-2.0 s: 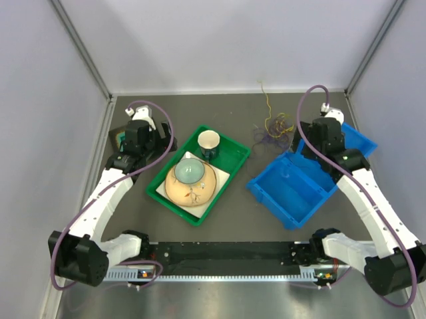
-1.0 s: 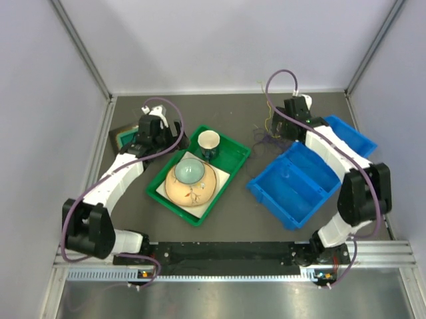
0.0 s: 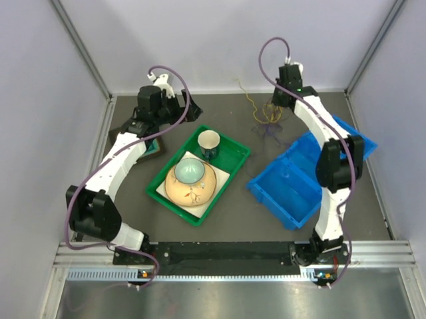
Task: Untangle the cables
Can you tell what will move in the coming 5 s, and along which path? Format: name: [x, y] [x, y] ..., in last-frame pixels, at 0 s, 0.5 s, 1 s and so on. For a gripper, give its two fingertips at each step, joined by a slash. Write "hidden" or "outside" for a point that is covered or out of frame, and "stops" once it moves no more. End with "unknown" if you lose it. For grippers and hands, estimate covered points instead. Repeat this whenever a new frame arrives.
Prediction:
yellow cable: [264, 110] [254, 118] [247, 124] [247, 124] [247, 124] [247, 123] [251, 121] stops
purple cable: [270, 132] [269, 137] [267, 141] [267, 141] [267, 141] [269, 137] [291, 66] [294, 60] [303, 57] [333, 57] [325, 87]
thin brown cable: [270, 118] [260, 117] [247, 114] stops
robot's left gripper: [183, 113]/[202, 111] [189, 104]/[207, 101] [190, 104]/[208, 100] [213, 121]/[232, 120] [211, 122]/[230, 120] [208, 118]/[228, 117] [200, 117]/[219, 114] [202, 117]/[221, 114] [204, 119]/[222, 116] [205, 118]/[223, 115] [205, 123]/[223, 119]
robot's right gripper: [276, 101]/[276, 101] [275, 28]/[275, 28] [253, 87]/[270, 93] [266, 119]/[284, 122] [260, 140]/[276, 141] [269, 137]/[269, 137] [299, 53]/[299, 53] [307, 43]/[307, 43] [312, 46]/[312, 46] [364, 36]/[364, 36] [354, 61]/[354, 61]

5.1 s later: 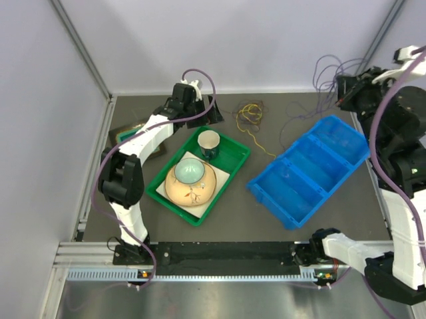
purple cable: [322, 95] [306, 128] [308, 136] [304, 135] [301, 143] [291, 168] [287, 183] [286, 194] stops
robot's left gripper: [205, 124]/[223, 120] [204, 125]/[222, 121] [205, 128]/[223, 124] [206, 131]/[223, 127] [206, 131]/[223, 127] [206, 131]/[224, 127] [206, 133]/[224, 129] [206, 133]/[224, 129] [210, 134]/[228, 132] [207, 127]/[227, 126] [186, 121]/[207, 119]
robot's right gripper: [341, 75]/[341, 75] [323, 104]/[323, 104] [324, 114]/[324, 114] [315, 109]/[315, 109] [315, 125]/[315, 125] [304, 146]/[304, 146] [296, 173]/[296, 173] [284, 184]/[286, 185] [284, 159]/[303, 165] [269, 133]/[288, 137] [247, 133]/[261, 133]

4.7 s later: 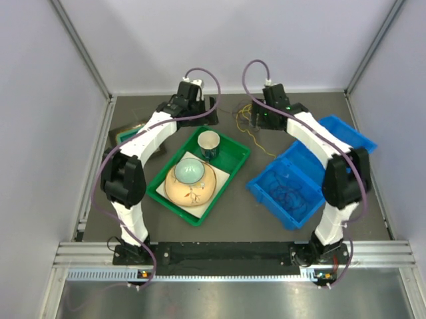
yellow cable: [252, 120] [257, 127] [258, 109] [256, 96] [256, 97] [256, 97] [258, 99] [273, 79] [291, 66] [290, 70] [277, 94]
thin brown cable: [250, 112] [253, 114] [249, 113] [248, 111] [250, 109] [250, 110] [254, 113] [244, 95] [244, 88] [236, 91] [222, 99]
robot's left gripper: [196, 123]/[217, 121] [187, 123]/[208, 121] [191, 117]/[211, 114] [205, 119]/[222, 117] [213, 116]/[229, 115] [226, 115]/[240, 118] [247, 116]/[248, 116] [227, 103]/[227, 103] [209, 99]/[209, 99] [186, 97]/[186, 97] [169, 102]/[169, 102]
robot's right gripper: [252, 125]/[269, 126] [254, 139]/[255, 139] [258, 94]/[258, 94] [252, 74]/[252, 74] [251, 76]/[251, 76] [251, 76]/[251, 76] [252, 76]/[252, 76] [293, 59]/[293, 59] [335, 24]/[335, 24] [301, 43]/[301, 43] [279, 82]/[279, 82]

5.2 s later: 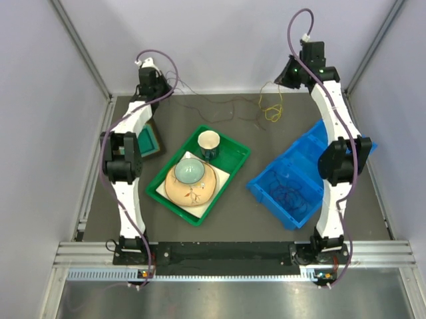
yellow cable: [272, 106] [275, 83] [268, 84] [267, 85] [263, 85] [282, 77] [305, 67] [288, 69] [282, 71] [278, 72] [278, 72]
thin brown cable: [216, 104] [230, 110] [227, 113] [229, 114] [228, 114] [224, 112] [223, 114] stops
robot's left gripper: [172, 89]/[172, 89] [186, 104]/[203, 99] [223, 87]/[236, 89] [233, 91]/[246, 95] [249, 98]/[249, 98] [212, 90]/[212, 90] [209, 90]/[209, 90] [222, 99]/[232, 100] [255, 103]/[267, 116] [255, 101]/[269, 115] [251, 96]/[265, 109]
robot's right gripper: [275, 82]/[276, 82] [275, 53]/[275, 53] [273, 54]/[273, 54] [270, 56]/[270, 56] [270, 57]/[270, 57] [286, 53]/[286, 53] [319, 27]/[319, 27] [294, 41]/[294, 41] [288, 40]/[288, 40] [285, 41]/[285, 41] [284, 42]/[284, 42]

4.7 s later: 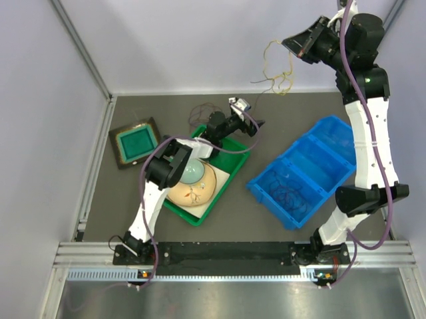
yellow cable: [279, 72] [278, 72] [275, 73] [274, 75] [277, 72] [277, 74] [294, 69] [307, 69] [335, 95] [334, 124] [337, 140]
robot's left gripper: [251, 106]/[264, 120] [254, 83]/[268, 97] [264, 87]/[277, 99] [270, 88]/[270, 88] [244, 105]/[244, 105] [230, 78]/[230, 78] [213, 82]/[213, 82] [200, 99]/[218, 95] [191, 107]/[211, 104] [188, 113]/[208, 110] [181, 110]/[201, 106]
robot's right gripper: [284, 41]/[284, 42] [284, 41]/[284, 41] [282, 42]/[282, 42] [280, 43]/[280, 43] [284, 42]/[284, 42] [284, 43]/[285, 43] [296, 39]/[297, 39] [312, 36]/[312, 36] [336, 61]/[336, 61] [341, 95]/[341, 95] [350, 109]/[350, 109]

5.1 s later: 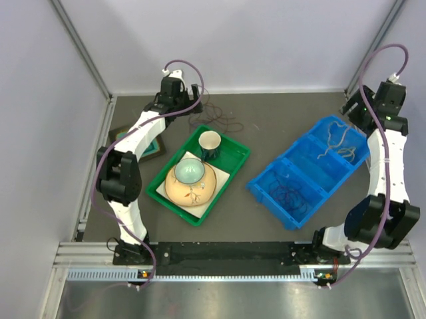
yellow cable: [338, 144] [319, 149] [315, 150] [315, 143] [332, 131] [341, 132] [338, 140] stops
robot's left gripper: [181, 110]/[201, 106] [181, 110]/[201, 106] [181, 111]/[201, 107] [181, 110]/[201, 106] [183, 110]/[203, 107] [182, 110]/[202, 106] [182, 109]/[203, 106] [183, 110]/[203, 106] [183, 110]/[203, 106] [182, 115]/[202, 111] [190, 111]/[209, 112]
robot's right gripper: [342, 109]/[358, 122] [340, 110]/[352, 120] [282, 132]/[298, 140] [291, 139]/[291, 139] [336, 110]/[336, 110] [344, 123]/[344, 123] [345, 148]/[345, 148] [343, 140]/[355, 148] [344, 125]/[358, 135] [313, 116]/[328, 123] [295, 116]/[311, 122]

